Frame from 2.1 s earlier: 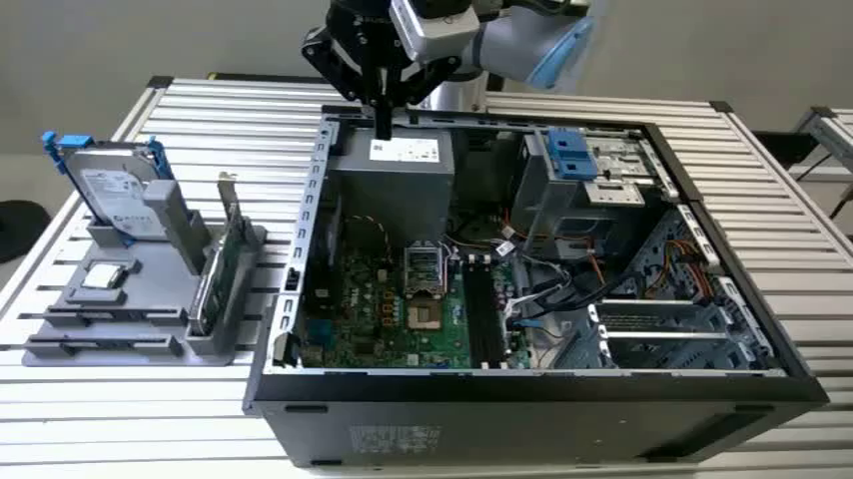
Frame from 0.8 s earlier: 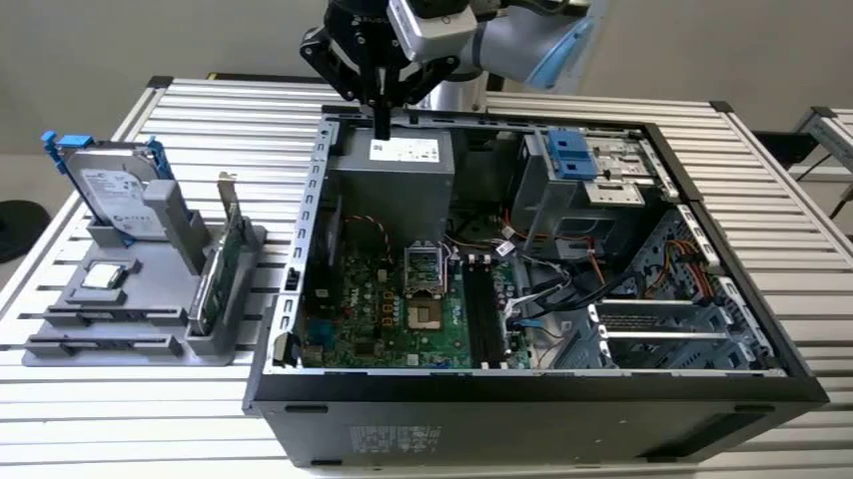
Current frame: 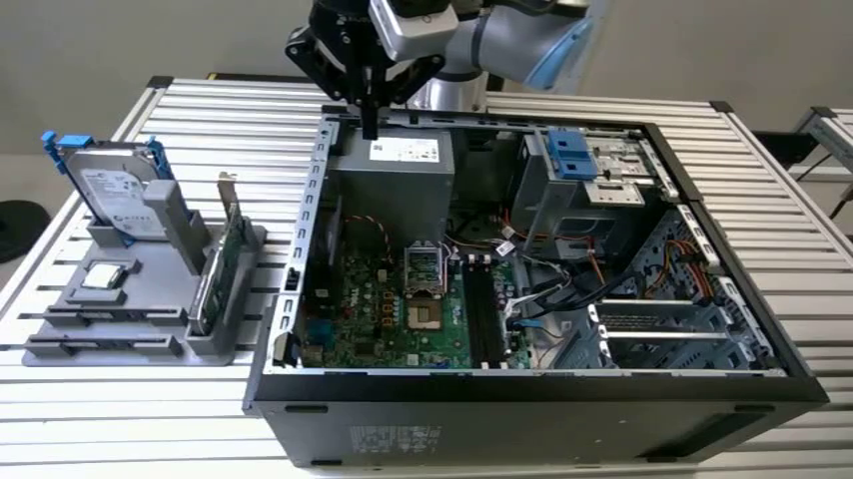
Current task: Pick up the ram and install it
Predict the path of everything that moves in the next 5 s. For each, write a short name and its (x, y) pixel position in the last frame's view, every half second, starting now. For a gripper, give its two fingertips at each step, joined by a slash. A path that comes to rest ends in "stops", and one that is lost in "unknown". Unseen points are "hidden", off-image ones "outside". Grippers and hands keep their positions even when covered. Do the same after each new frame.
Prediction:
gripper: (371, 134)/(371, 134) (365, 134)/(365, 134) (359, 134)/(359, 134) (354, 134)/(354, 134) (348, 134)/(348, 134) (342, 134)/(342, 134) (337, 134)/(337, 134) (331, 134)/(331, 134) (326, 134)/(326, 134) (321, 133)/(321, 133) (317, 133)/(317, 133)

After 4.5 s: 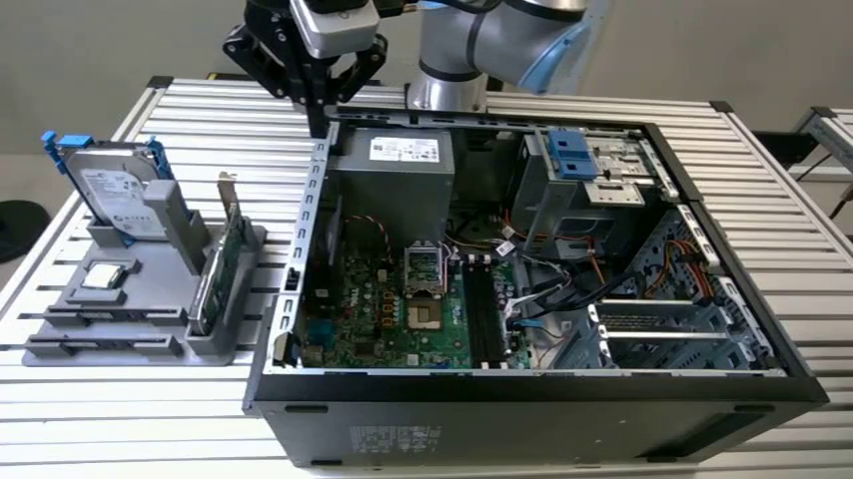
gripper: (321, 133)/(321, 133) (317, 133)/(317, 133) (312, 133)/(312, 133) (306, 133)/(306, 133) (301, 133)/(301, 133) (295, 133)/(295, 133) (288, 133)/(288, 133) (282, 133)/(282, 133) (277, 133)/(277, 133) (271, 132)/(271, 132) (264, 132)/(264, 132)

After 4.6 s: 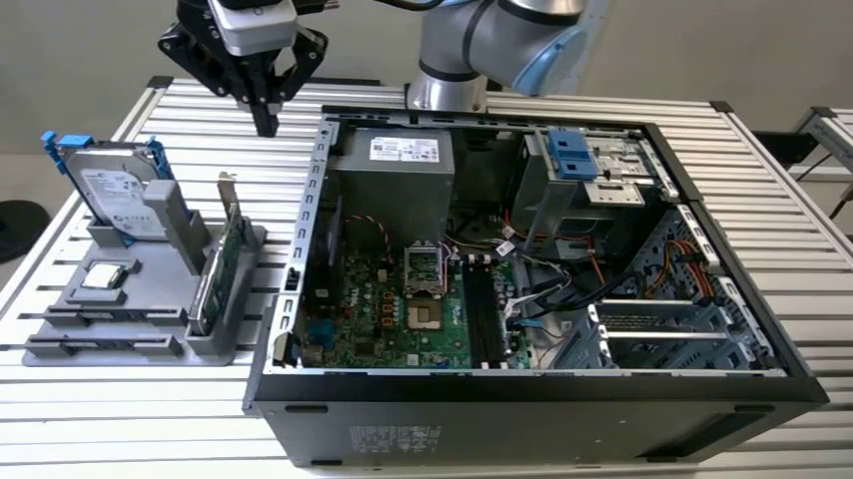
gripper: (269, 132)/(269, 132) (263, 132)/(263, 132) (256, 132)/(256, 132) (248, 132)/(248, 132) (240, 132)/(240, 132) (230, 132)/(230, 132) (220, 132)/(220, 132) (210, 131)/(210, 131) (201, 131)/(201, 131) (191, 131)/(191, 131) (181, 131)/(181, 131)

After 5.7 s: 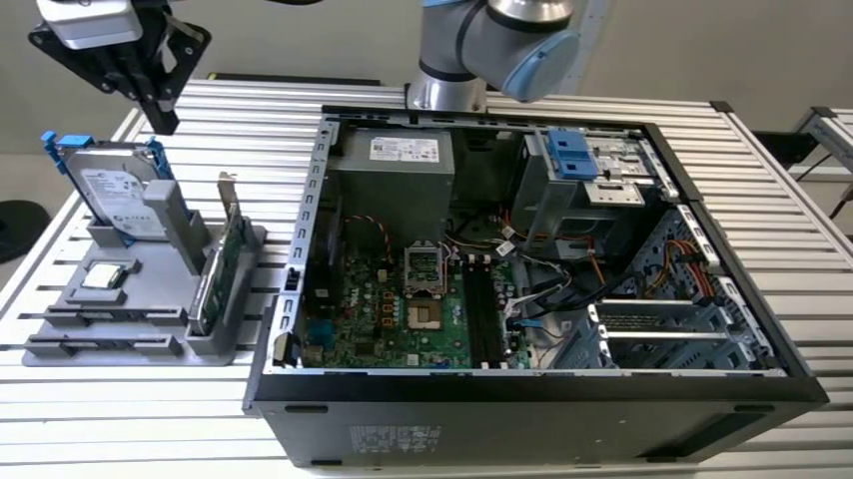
gripper: (167, 131)/(167, 131) (158, 130)/(158, 130) (148, 130)/(148, 130) (139, 130)/(139, 130) (130, 130)/(130, 130) (121, 130)/(121, 130) (112, 130)/(112, 130) (103, 129)/(103, 129) (94, 129)/(94, 129) (84, 129)/(84, 129) (74, 129)/(74, 129)

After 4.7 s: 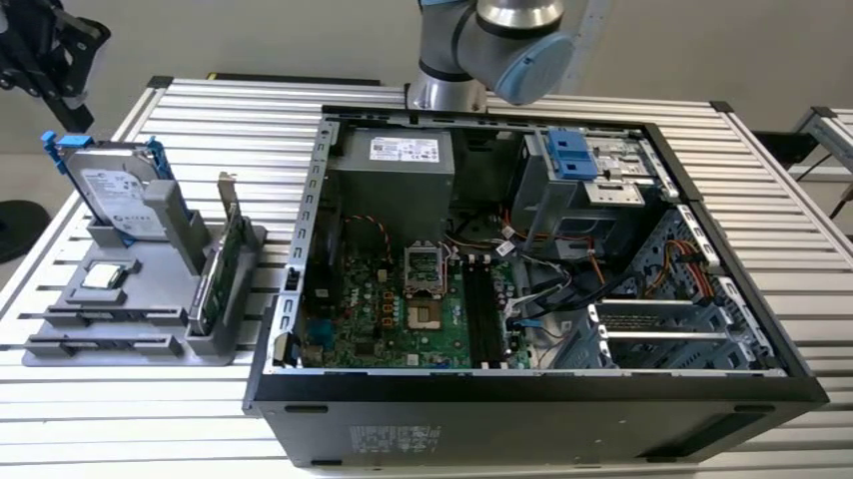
gripper: (80, 129)/(80, 129) (70, 129)/(70, 129) (68, 129)/(68, 129) (67, 130)/(67, 130) (65, 133)/(65, 133) (63, 136)/(63, 136) (60, 139)/(60, 139) (59, 141)/(59, 141) (57, 144)/(57, 144) stops

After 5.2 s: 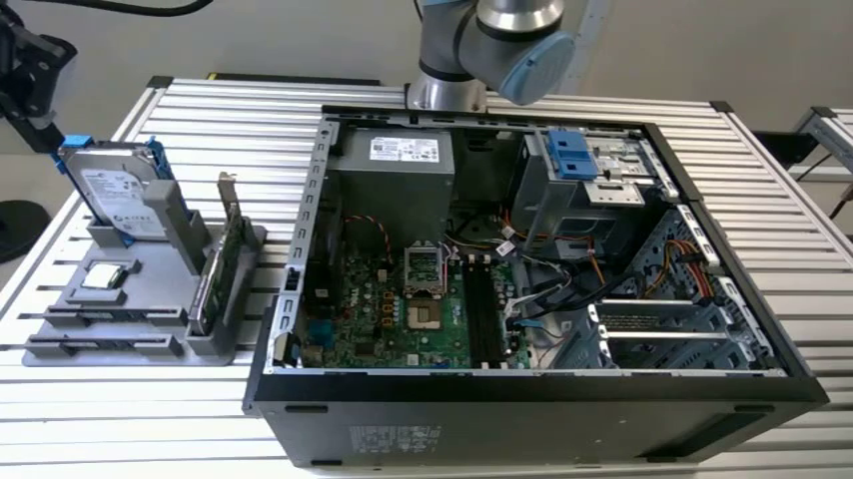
gripper: (52, 150)/(52, 150) (50, 153)/(50, 153) (48, 155)/(48, 155) (45, 157)/(45, 157) (43, 160)/(43, 160) (40, 163)/(40, 163) (36, 166)/(36, 166) (33, 168)/(33, 168) (29, 171)/(29, 171) stops

